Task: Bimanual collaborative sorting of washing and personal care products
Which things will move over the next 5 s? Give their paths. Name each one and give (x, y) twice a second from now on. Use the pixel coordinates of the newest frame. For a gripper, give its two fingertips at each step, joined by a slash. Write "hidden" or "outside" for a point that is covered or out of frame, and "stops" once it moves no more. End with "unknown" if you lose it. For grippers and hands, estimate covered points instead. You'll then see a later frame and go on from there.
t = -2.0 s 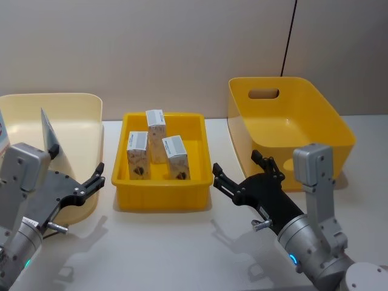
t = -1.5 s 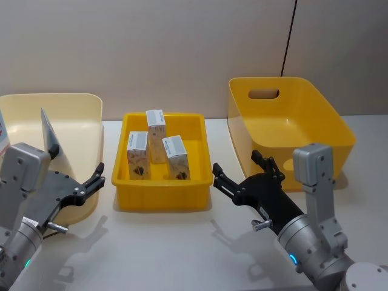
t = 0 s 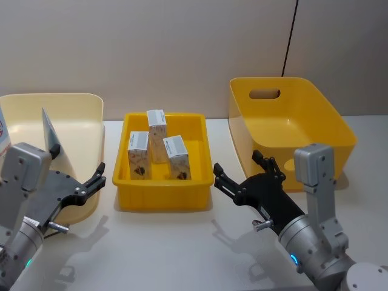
left gripper: (57, 147)/(102, 165) (58, 147)/(103, 165) (59, 147)/(104, 165) (59, 147)/(105, 164) (57, 148)/(103, 165) (54, 149)/(101, 166) (49, 151)/(96, 167) (37, 153)/(85, 166) (33, 149)/(80, 159) (30, 151)/(76, 159) (24, 149)/(69, 155)

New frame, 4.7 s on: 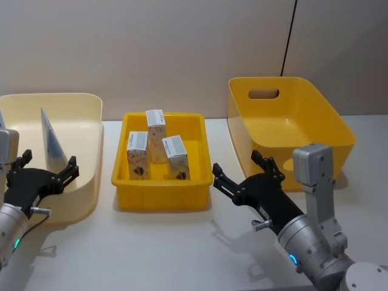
blue and white cleanser tube: (57, 150) (56, 150) (61, 148) (71, 146) (79, 147) (76, 140) (64, 113) (66, 85) (84, 77) (137, 105) (157, 116)
left gripper: (28, 153)/(73, 159) (29, 147)/(73, 153) (43, 142)/(84, 148) (59, 140)/(89, 145) (69, 141)/(85, 143) (67, 135)/(82, 137) (53, 106)/(69, 108) (51, 78)/(69, 81) (67, 69)/(89, 73) (121, 96)/(141, 101) (139, 106)/(160, 112)

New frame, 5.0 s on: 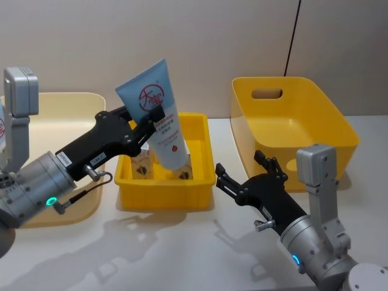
blue and white cleanser tube: (157, 116) (163, 119) (165, 120) (163, 121) (163, 121) (163, 121) (163, 121) (163, 121) (164, 122) (163, 123) (183, 118)
left gripper: (139, 106)/(160, 112) (145, 109)/(166, 115) (147, 110)/(168, 116) (145, 111)/(166, 116) (145, 111)/(166, 116) (145, 111)/(166, 116) (145, 111)/(166, 116) (145, 111)/(166, 116) (145, 109)/(168, 117) (145, 103)/(174, 121) (148, 101)/(178, 123)
right gripper: (219, 166)/(258, 153) (215, 164)/(253, 149) (210, 161)/(243, 142) (201, 157)/(232, 133) (190, 160)/(222, 131) (172, 157)/(203, 127) (155, 153)/(184, 124) (150, 150)/(175, 124) (152, 146)/(171, 126) (153, 145)/(169, 127) (171, 139)/(191, 123)

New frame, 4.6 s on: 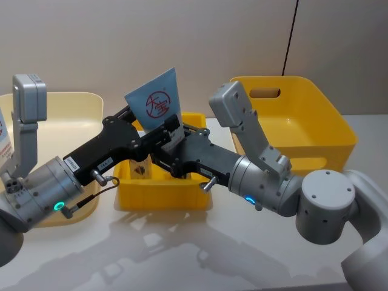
blue and white cleanser tube: (162, 123) (189, 117) (223, 107) (268, 90) (305, 80) (303, 98) (302, 117) (301, 130) (299, 133) (296, 134) (296, 135)
right gripper: (153, 145)/(169, 127) (176, 137)/(197, 122) (207, 124)/(232, 113) (251, 104)/(280, 98) (285, 90)/(318, 88) (283, 98)/(320, 93) (281, 106)/(322, 99) (280, 111)/(323, 103) (277, 105)/(319, 98) (277, 91)/(320, 84) (270, 93)/(313, 84)

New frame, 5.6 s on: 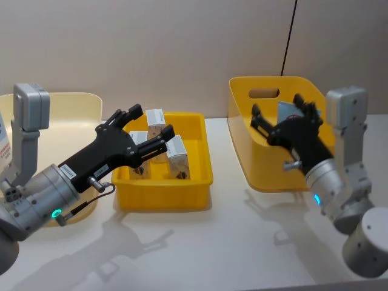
left gripper: (139, 109)/(170, 130) (117, 126)/(153, 145) (92, 138)/(132, 157) (67, 145)/(111, 164) (59, 147)/(104, 165) stops
right gripper: (255, 108)/(298, 98) (221, 159)/(260, 147) (216, 166)/(255, 153) (209, 164)/(247, 149) (193, 159)/(231, 141) (175, 154)/(213, 136) (163, 153)/(202, 138) (159, 154)/(198, 141) (159, 155)/(198, 143) (163, 153)/(192, 145) (165, 152)/(187, 145)

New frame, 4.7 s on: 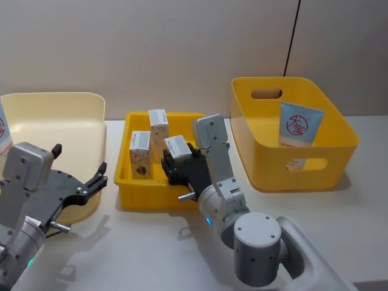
small patterned carton: (180, 160) (178, 159) (181, 139) (210, 102) (242, 77) (277, 69) (279, 81) (284, 82) (284, 92) (283, 100) (281, 115)
right gripper: (166, 153)/(189, 146) (165, 151)/(186, 145) (168, 132)/(189, 126) (197, 94)/(219, 89) (229, 68)/(253, 64) (266, 59)/(290, 55) (268, 70)/(292, 67) (272, 71)/(297, 68) (273, 81)/(297, 78) (271, 89)/(295, 86) (270, 104)/(294, 101)

